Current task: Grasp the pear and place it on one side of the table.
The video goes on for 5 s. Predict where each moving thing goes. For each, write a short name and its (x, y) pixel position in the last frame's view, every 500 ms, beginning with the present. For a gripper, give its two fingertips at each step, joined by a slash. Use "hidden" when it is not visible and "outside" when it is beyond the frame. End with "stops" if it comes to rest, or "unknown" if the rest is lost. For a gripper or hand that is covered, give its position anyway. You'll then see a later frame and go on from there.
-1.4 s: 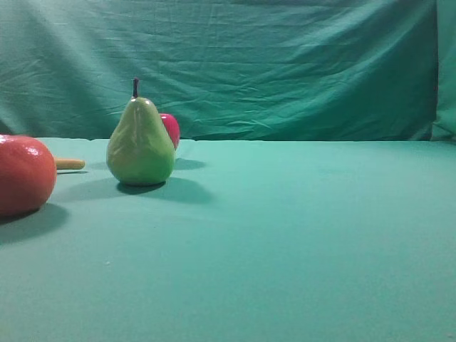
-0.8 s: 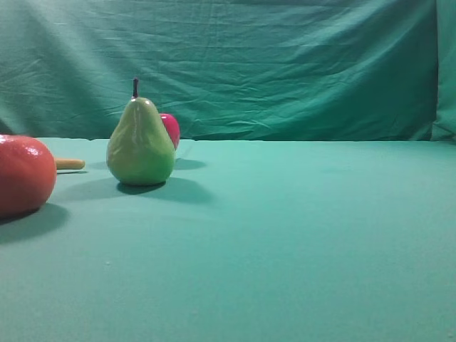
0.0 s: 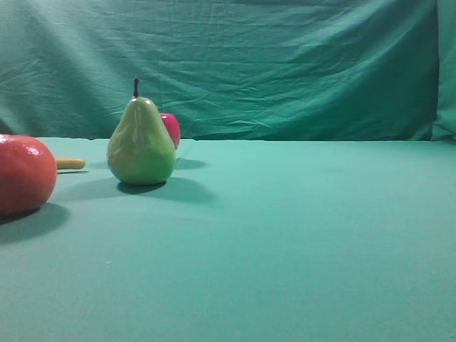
green pear: (141, 144) (141, 144) (141, 144) (141, 144) (141, 144) (144, 130) (243, 43) (406, 118) (441, 146) stops
black robot gripper: outside outside outside (170, 43)/(247, 55) (128, 94)/(204, 97) (112, 135)/(177, 130) (219, 59)/(273, 56) (385, 137)/(425, 131) (411, 172)/(455, 165) (395, 90)/(455, 89) outside

